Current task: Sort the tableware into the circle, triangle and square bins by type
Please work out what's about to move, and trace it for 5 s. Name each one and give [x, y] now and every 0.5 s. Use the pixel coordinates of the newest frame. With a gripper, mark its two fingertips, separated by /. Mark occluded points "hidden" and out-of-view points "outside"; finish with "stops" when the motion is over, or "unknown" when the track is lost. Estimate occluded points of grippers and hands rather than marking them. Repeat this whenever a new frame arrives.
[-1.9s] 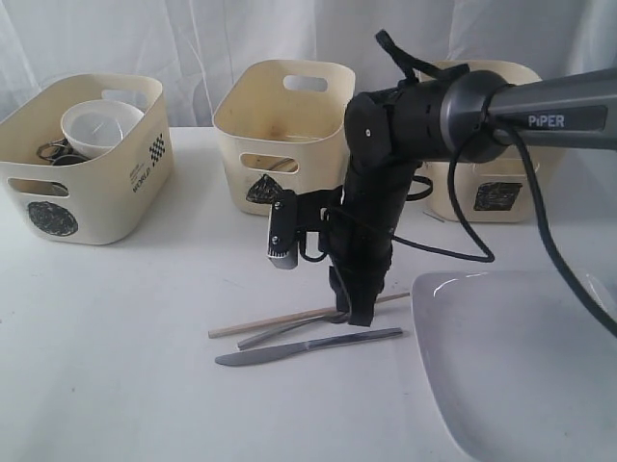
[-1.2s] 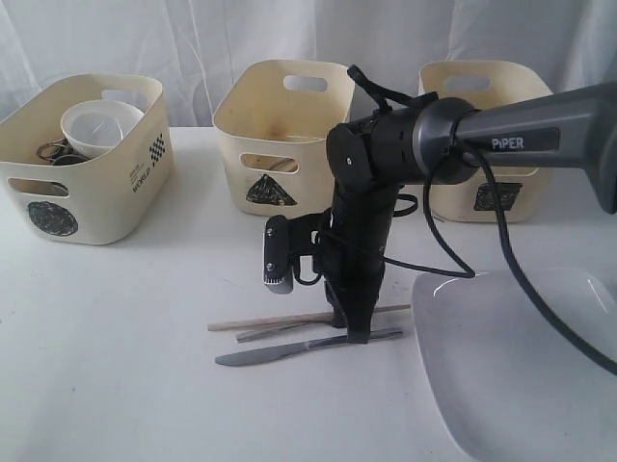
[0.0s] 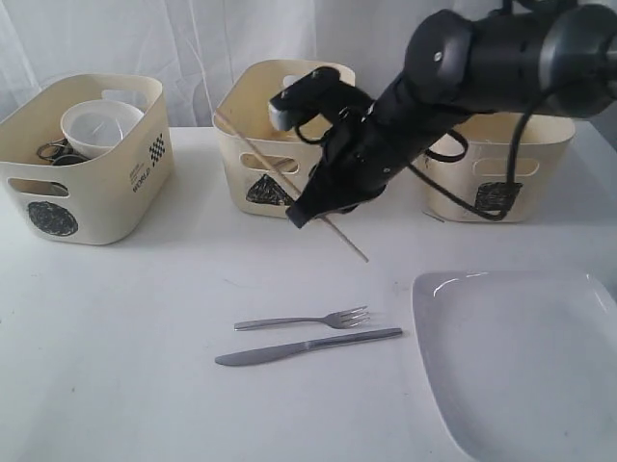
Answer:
wooden chopstick: [291, 186] [314, 80] [303, 119] [296, 133] stops
metal fork: [303, 320] [303, 320] [303, 320] [303, 320] [303, 320] [303, 320] [303, 320] [314, 227] [325, 134] [317, 75] [301, 89]
robot's right gripper: [313, 209]/[316, 206] [327, 70]/[331, 71] [282, 66]/[304, 70] [329, 195]/[343, 176] [300, 305]/[300, 277] [308, 320]/[306, 292] [305, 328]/[304, 301] [301, 317]/[302, 314] [310, 148]/[314, 148] [312, 63]/[315, 64] [284, 70]/[309, 73]

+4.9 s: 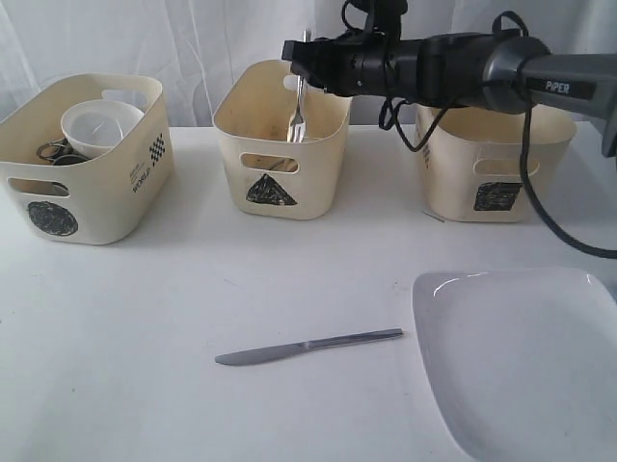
metal table knife: [308, 346] [308, 346] [308, 346] [308, 346] [308, 346] [292, 387] [284, 359] [282, 289] [292, 148] [299, 90] hidden
robot's right gripper: [292, 67]/[311, 72] [308, 154]/[322, 141] [337, 299]/[335, 260] [337, 353]/[329, 314] [342, 362]/[332, 324] [333, 388]/[332, 378] [267, 388]/[272, 380] [290, 308]/[297, 303] [298, 147]/[306, 150] [304, 59]/[311, 63] [290, 79]/[312, 85]

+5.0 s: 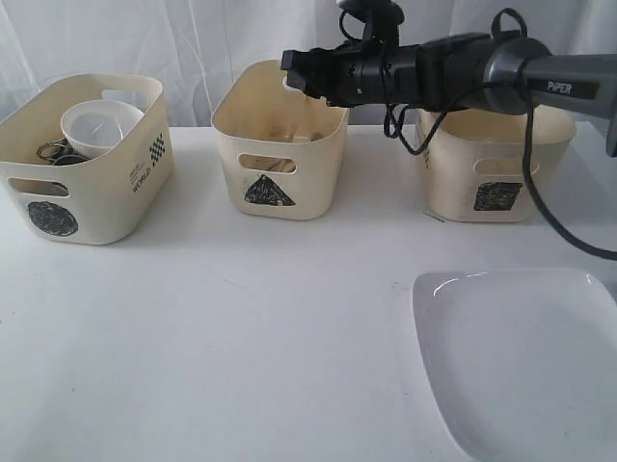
white square plate: [533, 366] [533, 366] [533, 366] [533, 366] [532, 354] [530, 323] [523, 279] [528, 164] [561, 63] [517, 47] [492, 91]
robot's right gripper: [290, 79]/[312, 85] [363, 183]/[390, 165] [436, 452]/[460, 383] outside/[474, 419] [463, 450]/[472, 425] [491, 390]/[493, 385] [497, 313]/[502, 309] [508, 199]/[514, 195] [497, 63]/[504, 58] [435, 11]/[440, 7] [427, 55]/[432, 53]

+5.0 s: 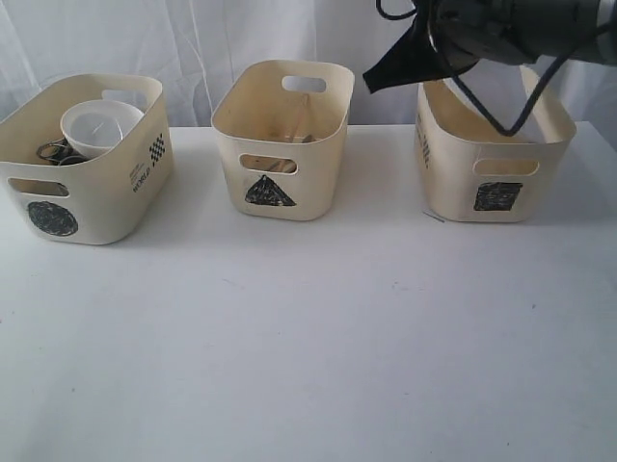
white square plate: [492, 91] [461, 121] [457, 121] stops
robot's right gripper: [427, 55]/[432, 53] [413, 78]/[435, 65] [465, 20]/[476, 15] outside outside outside [609, 364]/[610, 364] outside outside stops

